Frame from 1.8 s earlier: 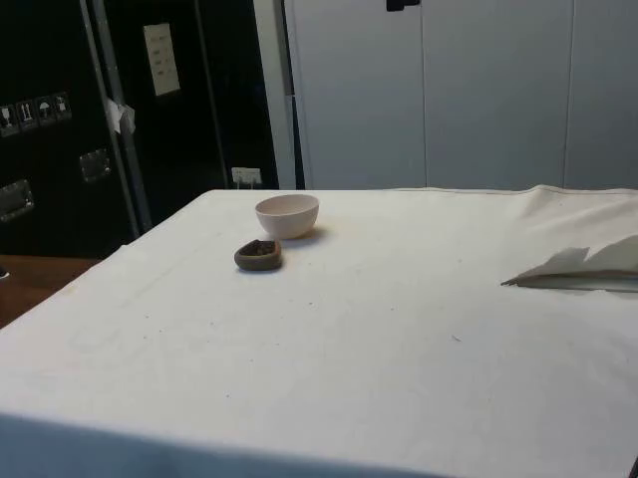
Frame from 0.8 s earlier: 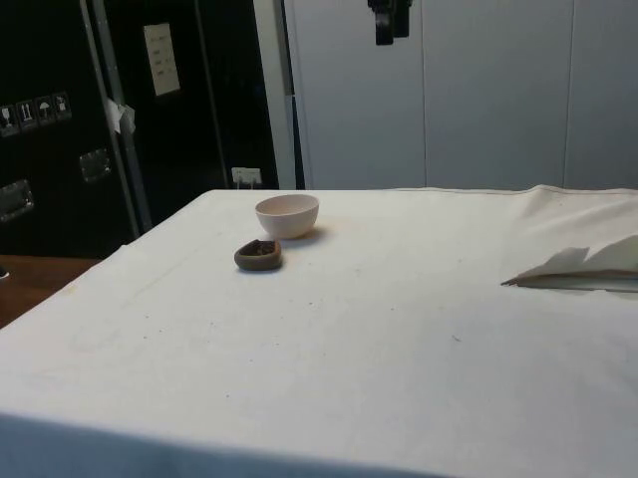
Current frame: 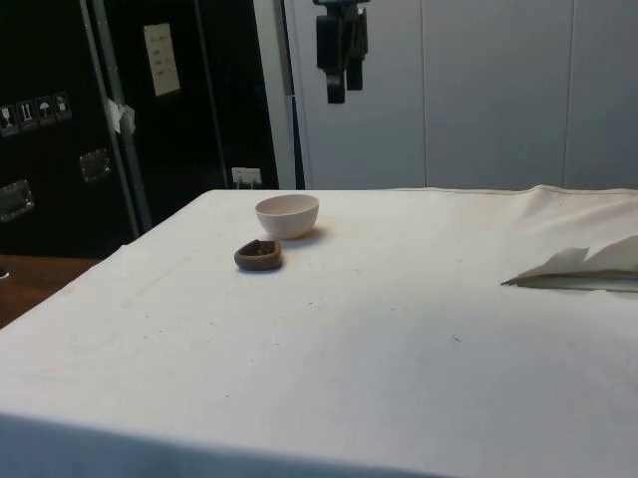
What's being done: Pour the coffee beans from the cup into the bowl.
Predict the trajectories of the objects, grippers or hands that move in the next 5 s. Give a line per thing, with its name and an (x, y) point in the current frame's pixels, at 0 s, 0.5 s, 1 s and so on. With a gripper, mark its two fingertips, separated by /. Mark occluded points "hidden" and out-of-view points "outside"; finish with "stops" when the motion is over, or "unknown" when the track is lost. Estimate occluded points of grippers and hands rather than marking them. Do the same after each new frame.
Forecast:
black robot gripper: (336, 101)/(355, 88) (304, 137)/(325, 122) (272, 174)/(295, 154) (250, 204)/(274, 183) (237, 232)/(261, 209) (234, 242)/(255, 220) (233, 249)/(252, 226) (233, 258)/(249, 233) (236, 264)/(252, 237) (241, 270)/(257, 243) (244, 274)/(260, 248)

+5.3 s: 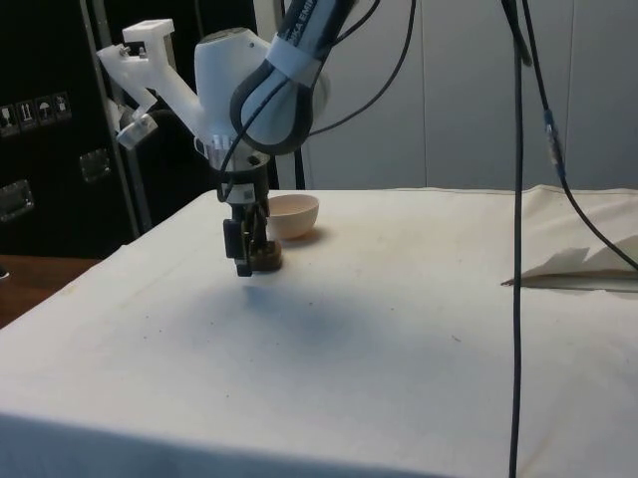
small brown cup: (258, 255) (258, 255) (258, 255) (258, 255) (258, 255) (258, 256) (258, 256) (257, 255) (252, 243) (247, 224) (242, 207)
black robot gripper: (244, 274)/(260, 248) (244, 274)/(260, 248) (244, 274)/(260, 248) (245, 274)/(260, 250) (250, 272)/(258, 258) (252, 270)/(256, 262) (252, 270)/(256, 262) (251, 269)/(255, 261) (246, 256)/(250, 248) (240, 237)/(245, 230) (235, 220)/(240, 213)

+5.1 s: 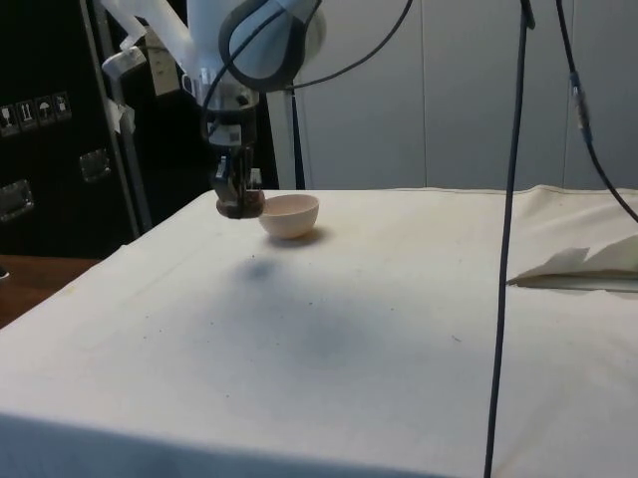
small brown cup: (241, 203) (241, 192) (244, 183) (244, 176) (242, 169) (242, 162) (250, 164) (258, 165) (262, 165) (266, 164) (269, 164)
black robot gripper: (234, 216)/(239, 209) (234, 203)/(239, 197) (235, 193)/(240, 188) (234, 184)/(240, 179) (232, 175)/(238, 171) (231, 166)/(237, 164) (240, 167)/(246, 165) (249, 168)/(255, 165) (253, 168)/(259, 165) (258, 165)/(264, 163) (261, 163)/(267, 161)

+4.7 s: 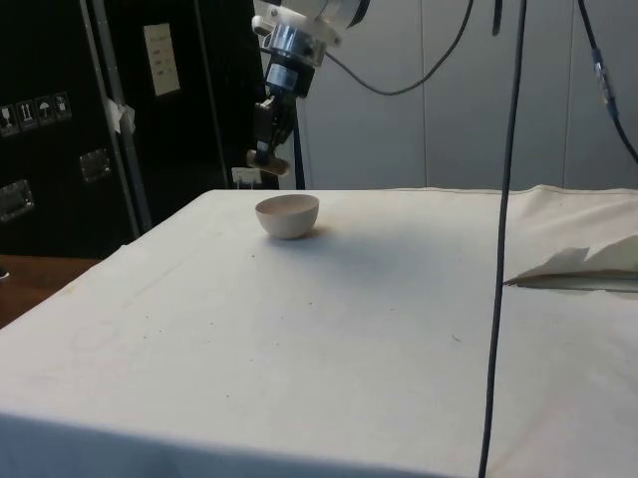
black robot gripper: (260, 163)/(266, 161) (262, 162)/(268, 161) (264, 161)/(269, 160) (264, 159)/(270, 160) (264, 158)/(270, 159) (264, 156)/(270, 158) (262, 153)/(268, 155) (259, 147)/(265, 150) (257, 146)/(263, 149) (253, 142)/(259, 145) (257, 134)/(262, 137)

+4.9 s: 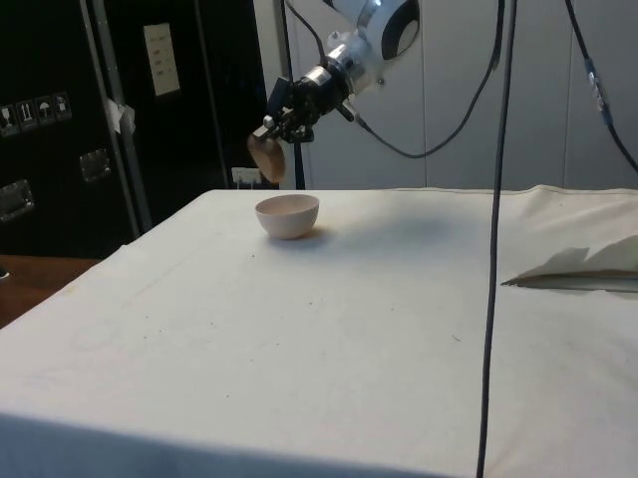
small brown cup: (266, 158) (267, 152) (267, 153) (266, 154) (268, 151) (271, 143) (274, 134) (274, 132) (273, 131) (268, 131) (265, 132)
black robot gripper: (256, 135)/(262, 138) (258, 128)/(263, 132) (258, 128)/(263, 132) (258, 127)/(263, 131) (260, 123)/(265, 127) (264, 115)/(269, 119) (268, 105)/(273, 109) (268, 102)/(273, 106) (267, 102)/(272, 106) (263, 103)/(268, 107) (259, 104)/(264, 108)

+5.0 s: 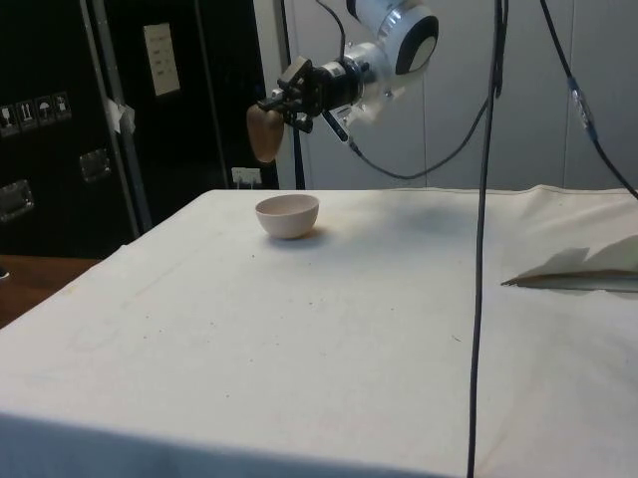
small brown cup: (265, 132) (263, 136) (262, 142) (262, 151) (258, 156) (253, 160) (253, 166) (254, 172) (257, 180) (261, 189) (263, 195)
black robot gripper: (259, 104)/(264, 108) (256, 108)/(262, 113) (256, 117)/(263, 121) (256, 129)/(263, 133) (253, 137)/(260, 140) (250, 144)/(257, 145) (251, 152)/(257, 152) (252, 161)/(259, 159) (256, 171)/(262, 168) (260, 182)/(266, 178) (262, 191)/(267, 186)

